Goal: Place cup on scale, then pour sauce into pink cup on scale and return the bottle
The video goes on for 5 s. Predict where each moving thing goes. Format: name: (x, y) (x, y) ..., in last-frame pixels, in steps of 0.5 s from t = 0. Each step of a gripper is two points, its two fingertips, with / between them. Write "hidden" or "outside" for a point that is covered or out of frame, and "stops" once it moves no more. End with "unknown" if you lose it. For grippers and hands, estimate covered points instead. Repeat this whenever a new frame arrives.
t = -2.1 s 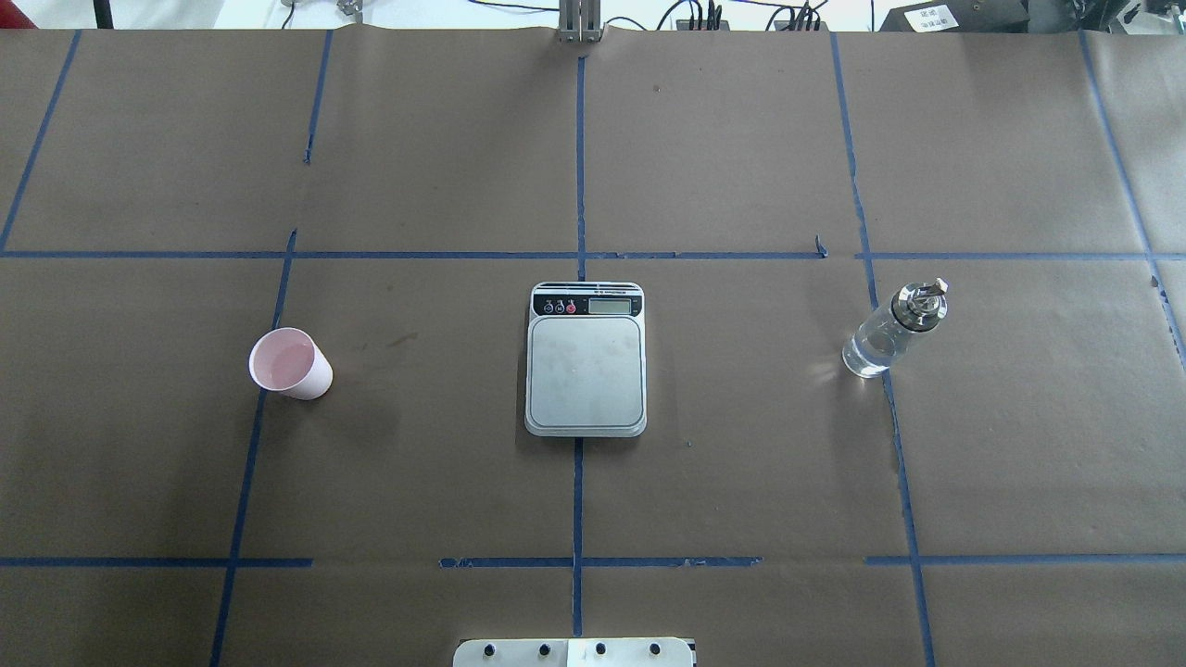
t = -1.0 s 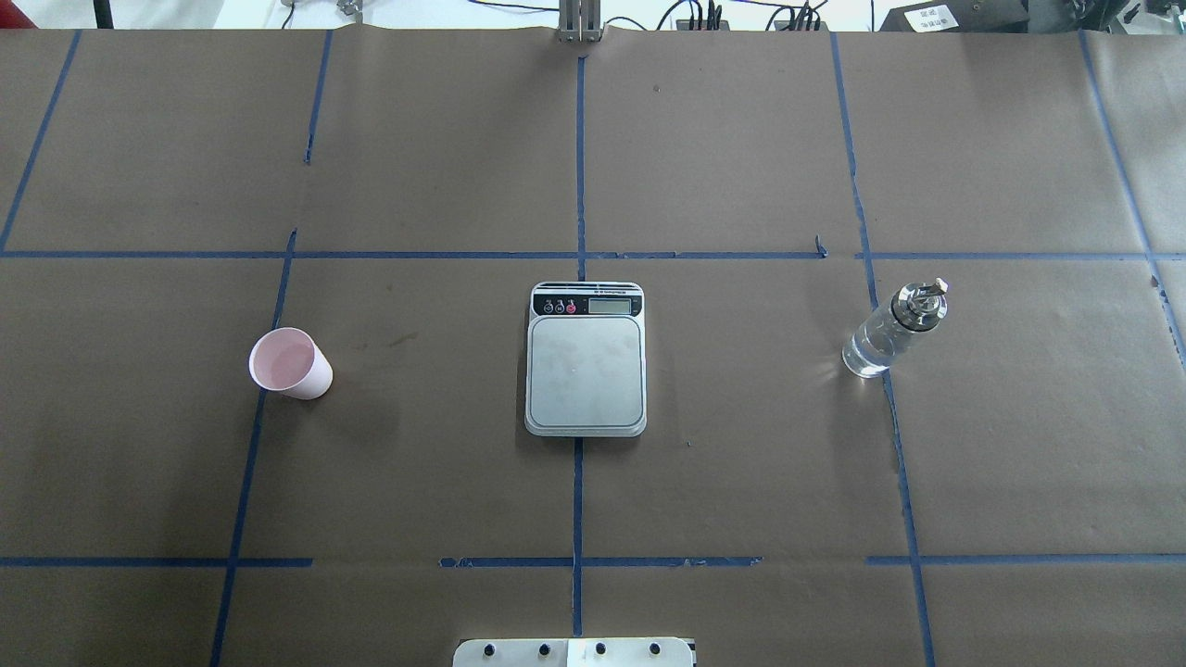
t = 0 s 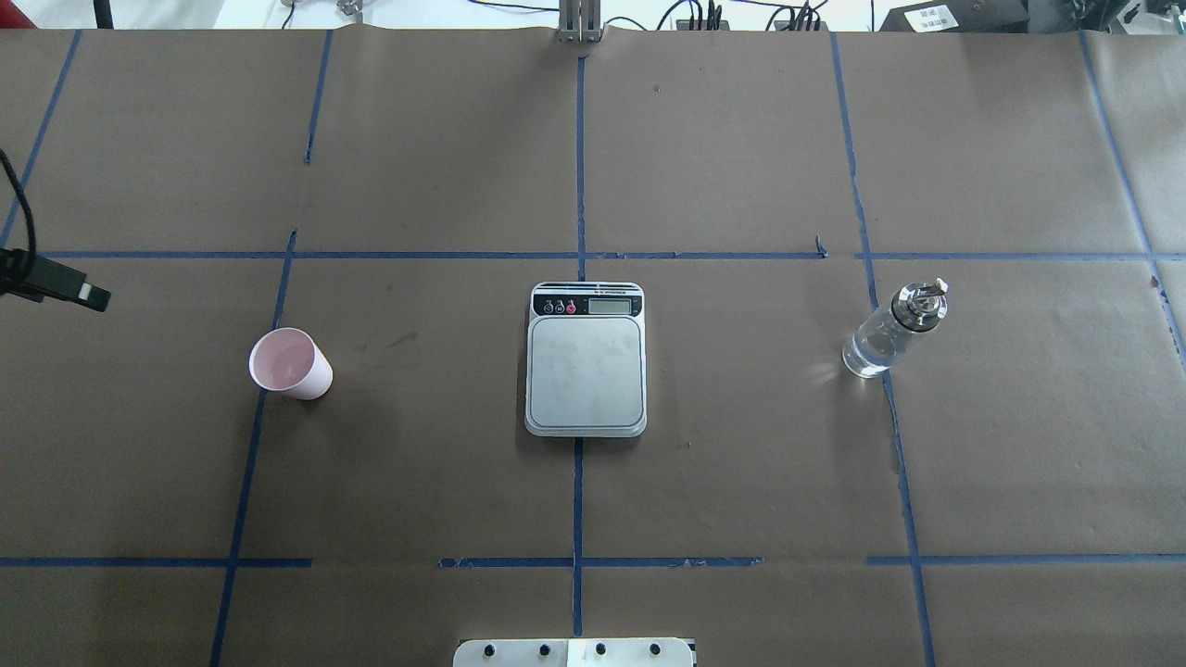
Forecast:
pink cup: (291, 363) (291, 363) (291, 363) (297, 364) (304, 365) (384, 343) (555, 321) (602, 347) (601, 355) stops
robot's left gripper: (78, 309)/(139, 316) (184, 357)/(248, 353) (206, 366)/(270, 360) (216, 373)/(277, 367) (252, 383)/(285, 381) (339, 345)/(342, 345) (526, 333)/(529, 332) (575, 364)/(577, 364) (563, 367)/(566, 366) (560, 369)/(563, 368) (560, 368)/(573, 365)
robot's right gripper: outside outside outside outside outside outside (1170, 253)/outside (1106, 258)/(1159, 256) (1059, 262)/(1111, 257) (999, 272)/(1050, 272) (962, 298)/(1017, 294)

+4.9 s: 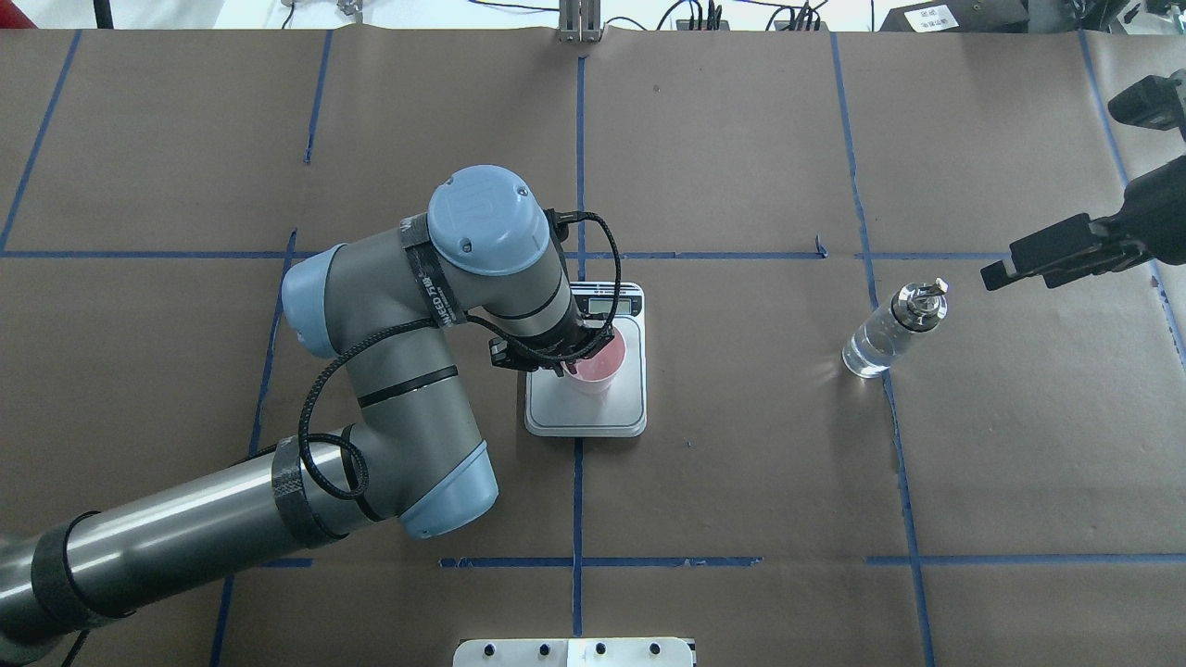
robot's left gripper: (560, 369)/(566, 368) (539, 310)/(585, 298) (384, 191)/(443, 182) (166, 106)/(228, 117) (121, 88)/(185, 102) (106, 78)/(170, 94) (91, 74)/(156, 92) (79, 70)/(145, 88) stops
robot's right gripper: (976, 288)/(1029, 287) (945, 331)/(1002, 321) (898, 382)/(963, 371) (860, 388)/(929, 384) (868, 372)/(935, 367) (867, 375)/(936, 368) (854, 377)/(917, 370) (862, 375)/(925, 363) (847, 368)/(912, 357) (841, 361)/(907, 350) (838, 345)/(905, 333)

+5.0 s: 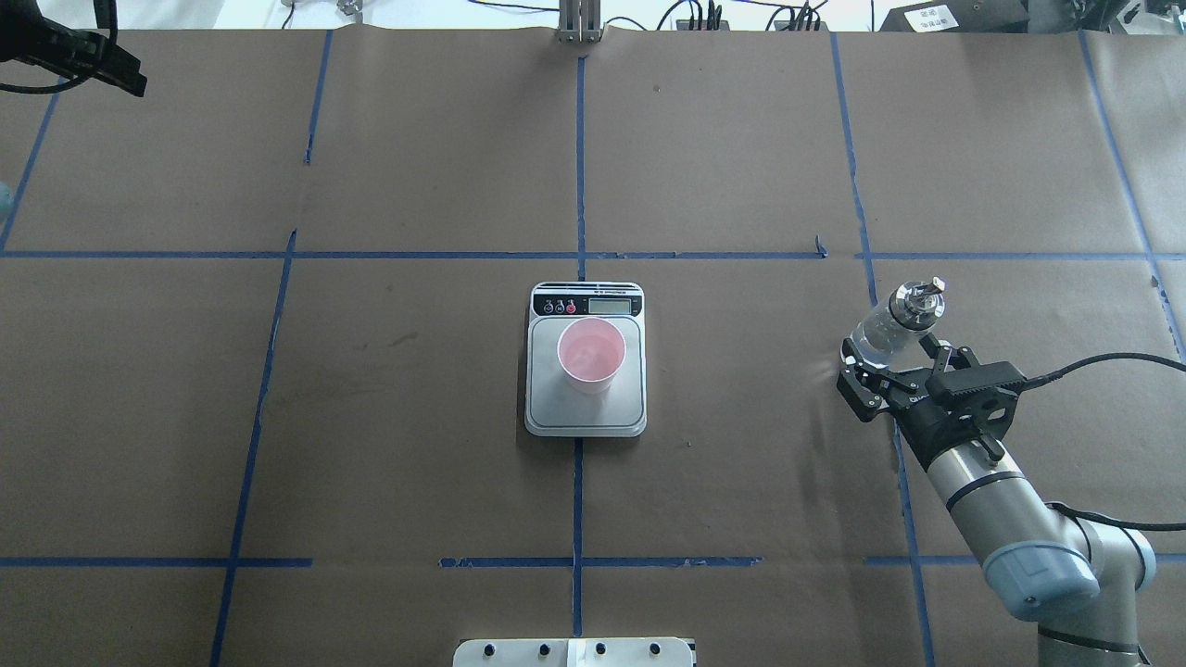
clear bottle with metal spout: (889, 328) (889, 328) (886, 327) (883, 326) (855, 320) (827, 312) (819, 308) (782, 298) (766, 295) (750, 291) (738, 290)
robot's left gripper: (72, 68)/(138, 86) (44, 79)/(110, 97) (30, 81)/(96, 99) (29, 78)/(96, 96) (31, 76)/(97, 94) (30, 80)/(96, 97) (29, 83)/(95, 100) (31, 87)/(97, 104) (33, 95)/(99, 111) stops
robot's right gripper: (838, 345)/(905, 333) (840, 338)/(907, 328) (833, 329)/(898, 320) (833, 320)/(881, 314) (805, 327)/(847, 319) (776, 310)/(820, 300) (762, 307)/(809, 296) (738, 302)/(788, 285) (727, 295)/(777, 271) (713, 294)/(758, 264) (712, 296)/(748, 260)

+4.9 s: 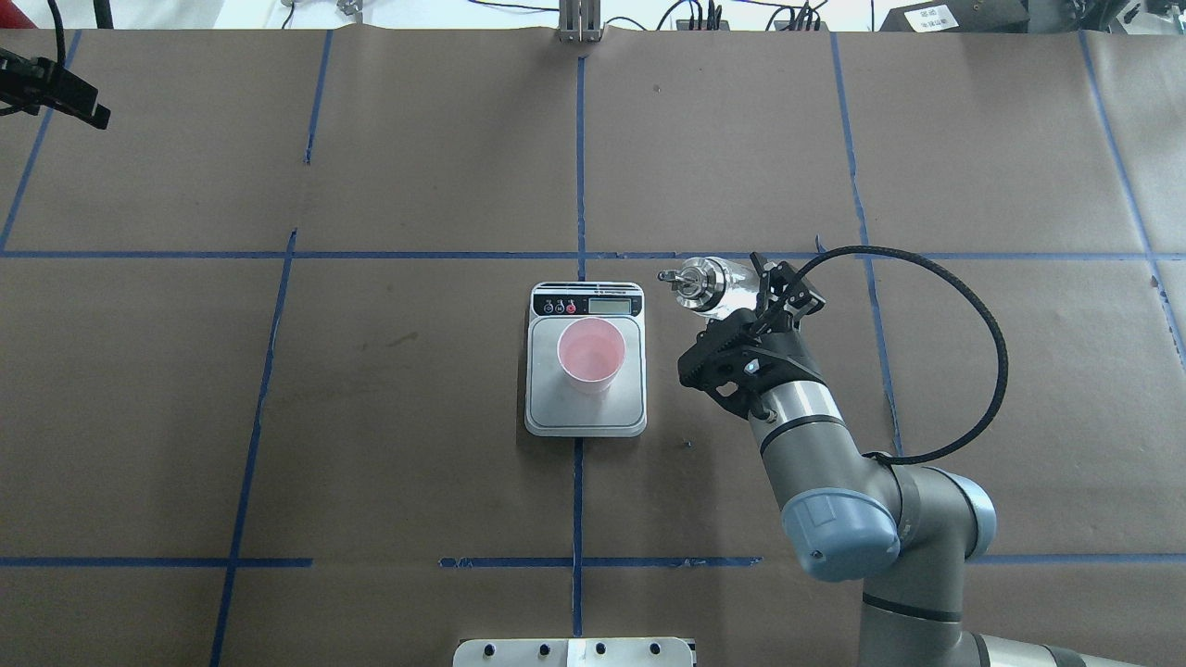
robot's left gripper: (37, 103)/(102, 118) (37, 103)/(102, 118) (37, 101)/(102, 117) (36, 101)/(102, 117) (28, 103)/(94, 119) (17, 98)/(83, 115) outside/(43, 114) stops
robot's right gripper: (710, 296)/(748, 261) (715, 296)/(744, 259) (711, 303)/(729, 266) (716, 305)/(727, 268) (711, 298)/(719, 261) (719, 292)/(719, 256) (723, 286)/(719, 251) (727, 284)/(719, 250) (727, 284)/(722, 249) (716, 292)/(731, 258) (689, 311)/(727, 283)

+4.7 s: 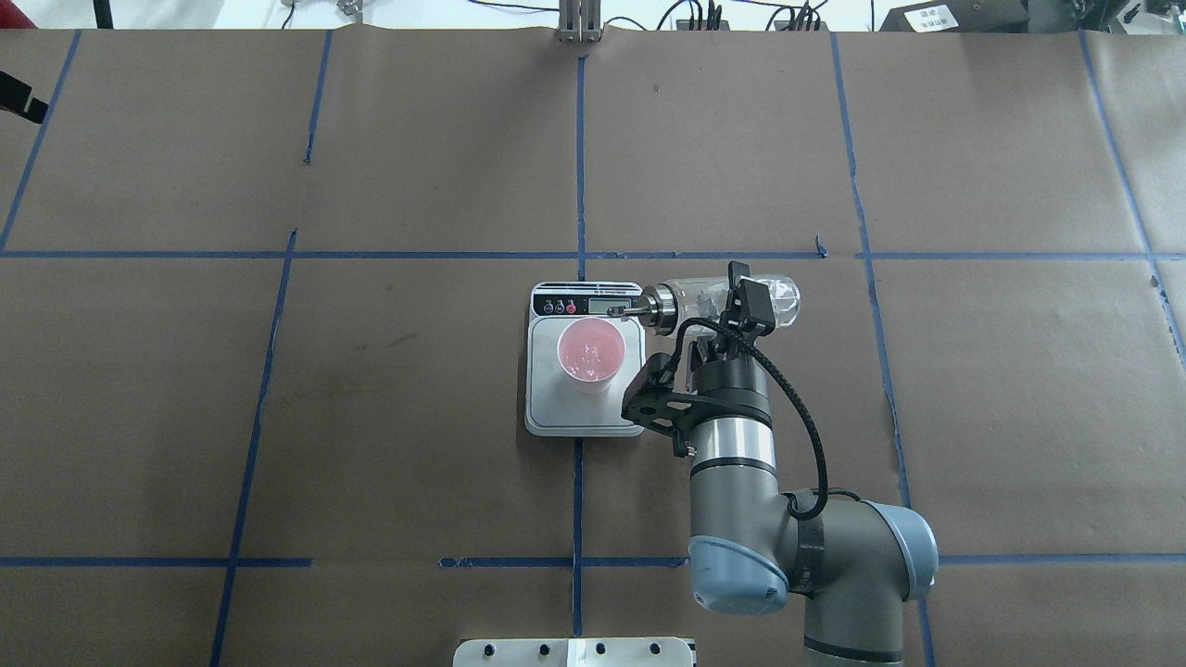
clear bottle with metal spout: (719, 304) (744, 311) (770, 318) (797, 324) (836, 323) (864, 322) (877, 322) (881, 325) (885, 327) (889, 328) (894, 330)
robot's left gripper: outside/(38, 111) outside/(36, 109) outside/(35, 106) outside/(35, 104) outside/(29, 98) outside/(24, 90) outside/(22, 87) outside/(23, 86) outside/(22, 82) outside/(10, 73) outside/(2, 67)
robot's right gripper: (705, 300)/(731, 269) (677, 312)/(724, 291) (682, 317)/(735, 309) (750, 321)/(800, 317) (787, 320)/(834, 321) (819, 310)/(866, 313) (829, 309)/(877, 312) (837, 312)/(885, 315) (840, 313)/(888, 316) stops

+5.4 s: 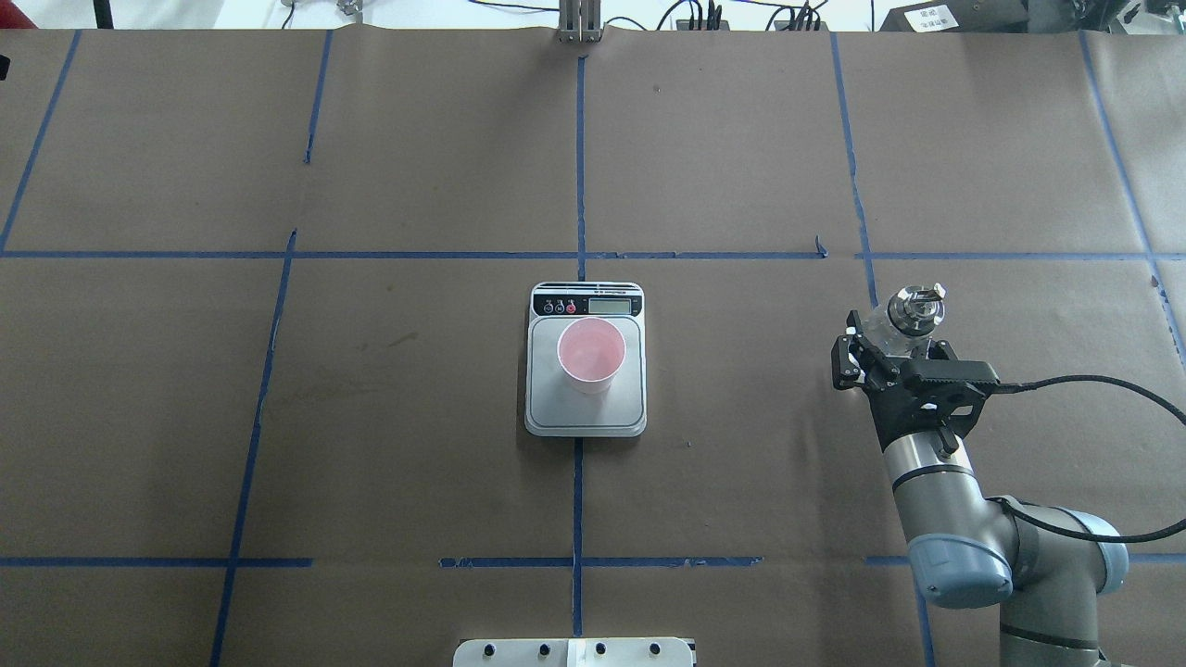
robot's left gripper: outside/(1, 67) outside/(1, 67) outside/(1, 66) outside outside outside outside outside outside outside outside/(4, 75)
robot's right gripper: (843, 320)/(891, 323) (842, 325)/(891, 327) (832, 336)/(901, 338) (829, 356)/(899, 356) (838, 388)/(907, 385) (879, 426)/(946, 418) (952, 435)/(1016, 426) (992, 406)/(1053, 402) (1012, 357)/(1075, 356) (992, 293)/(1053, 292) (1007, 218)/(1068, 216)

